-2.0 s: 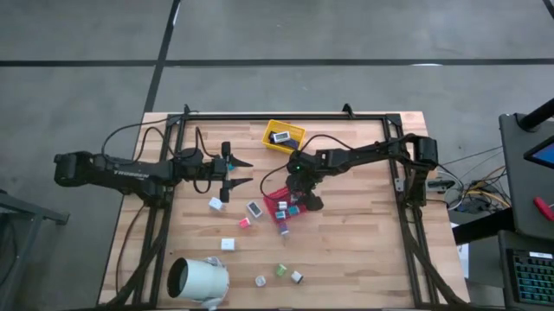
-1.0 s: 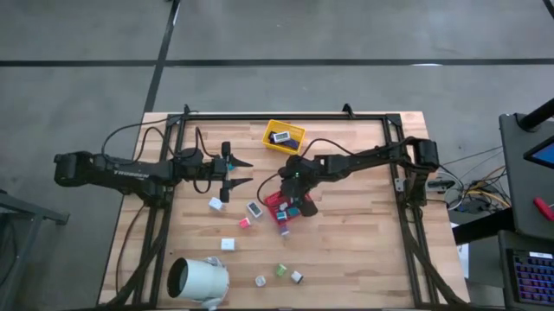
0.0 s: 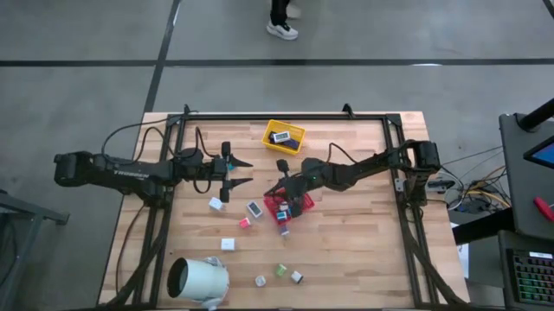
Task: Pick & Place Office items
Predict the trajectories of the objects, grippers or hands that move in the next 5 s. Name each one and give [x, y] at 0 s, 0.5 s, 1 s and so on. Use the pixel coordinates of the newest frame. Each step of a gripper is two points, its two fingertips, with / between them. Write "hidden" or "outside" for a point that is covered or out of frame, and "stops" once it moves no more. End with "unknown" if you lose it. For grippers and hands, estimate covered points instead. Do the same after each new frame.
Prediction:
robot's left gripper: [253, 167]/[253, 179] [252, 168]/[252, 180] [254, 173]/[253, 185] [263, 186]/[261, 198] [257, 193]/[254, 205] [247, 201]/[246, 212] [245, 212]/[246, 223] [246, 218]/[248, 229] [244, 219]/[246, 229] [245, 223]/[246, 234] [246, 222]/[247, 229]
robot's right gripper: [264, 195]/[264, 195] [283, 184]/[283, 184] [309, 180]/[309, 179] [318, 180]/[318, 180] [318, 182]/[318, 182] [318, 184]/[318, 184] stops

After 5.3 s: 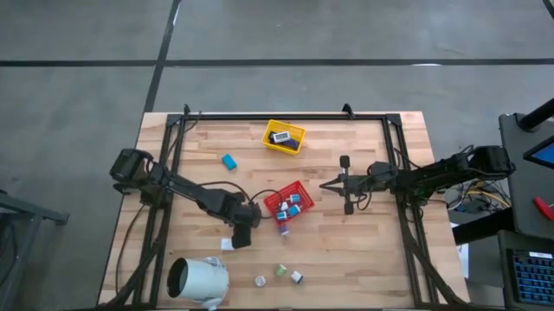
pink stamp with white cap: hidden hidden hidden [272, 210] [274, 205] [279, 199] [286, 199] hidden hidden hidden hidden
robot's left gripper: [247, 221]/[248, 228] [255, 223]/[255, 230] [265, 221]/[265, 229] [272, 211]/[272, 219] [278, 205]/[278, 213] [280, 195]/[280, 202] [288, 196]/[287, 203] [287, 198]/[286, 205] stops

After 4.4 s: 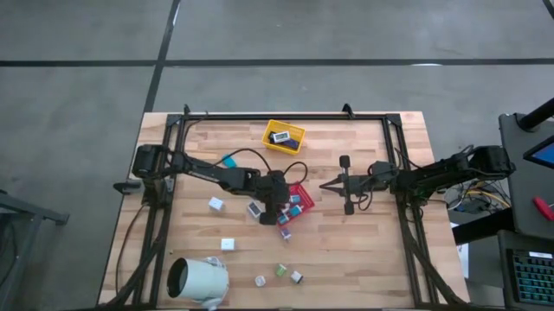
robot's left gripper: [286, 200]/[285, 207] [287, 200]/[286, 208] [289, 195]/[287, 206] [293, 191]/[291, 202] [291, 195]/[288, 207] [279, 206]/[275, 218] [282, 221]/[275, 232] [287, 227]/[279, 236] [289, 231]/[279, 239] stops
robot's right gripper: [319, 187]/[319, 187] [319, 187]/[319, 187] [319, 187]/[319, 187] [319, 189]/[319, 188] [319, 198]/[319, 198] [319, 207]/[319, 206] [320, 210]/[316, 199] [322, 213]/[318, 199] stops

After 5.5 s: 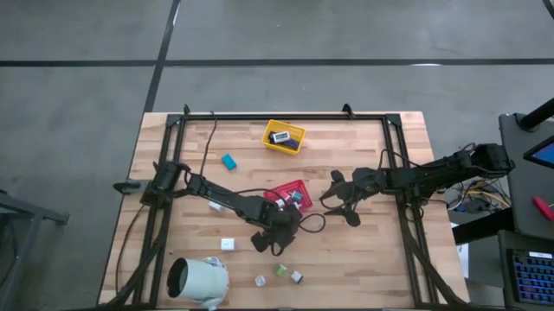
purple stamp with white cap: hidden hidden hidden hidden [293, 229] [293, 219] [293, 203] [289, 195] [285, 195] [282, 196] [280, 197]
robot's left gripper: [290, 230]/[280, 237] [287, 231]/[282, 236] [288, 232]/[283, 237] [293, 234]/[289, 239] [295, 230]/[291, 236] [295, 217]/[292, 224] [294, 200]/[293, 208] [288, 191]/[289, 198] [283, 191]/[284, 198] [278, 192]/[278, 199] [277, 195]/[277, 203]
robot's right gripper: [323, 214]/[320, 201] [323, 214]/[320, 201] [323, 214]/[320, 201] [324, 214]/[320, 201] [323, 214]/[319, 200] [319, 211]/[315, 197] [320, 204]/[316, 189] stops

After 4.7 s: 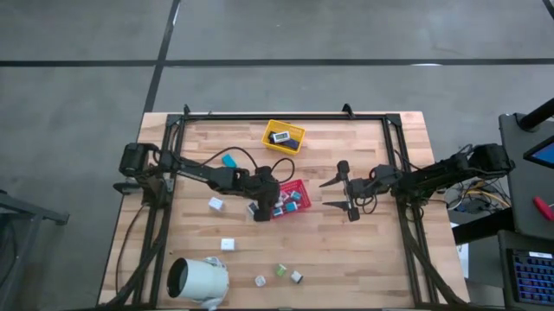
robot's left gripper: [277, 194]/[277, 201] [277, 193]/[277, 205] [281, 191]/[280, 204] [282, 188]/[280, 201] [282, 185]/[281, 198] [269, 188]/[269, 202] [265, 189]/[264, 203] [265, 189]/[264, 203] [265, 191]/[263, 205] stops
robot's right gripper: [322, 203]/[319, 187] [322, 203]/[319, 187] [322, 203]/[319, 187] [322, 203]/[319, 188] [323, 218]/[318, 203] [325, 235]/[320, 220] [309, 264]/[304, 249] [307, 286]/[302, 270] [295, 289]/[295, 273] [292, 291]/[293, 275] [297, 292]/[298, 276]

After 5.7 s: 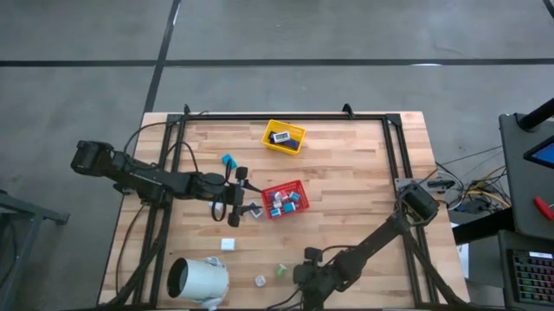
dark stamp with white cap: hidden hidden [293, 283] [290, 270] [289, 255] [291, 227] [293, 200] stops
robot's right gripper: [298, 287]/[299, 277] [299, 286]/[299, 278] [290, 287]/[290, 279] [282, 284]/[281, 276] [287, 258]/[285, 250] [293, 217]/[293, 209] [291, 204]/[290, 197] [293, 200]/[292, 194] [294, 200]/[294, 194] [295, 200]/[294, 194] [289, 202]/[288, 196]

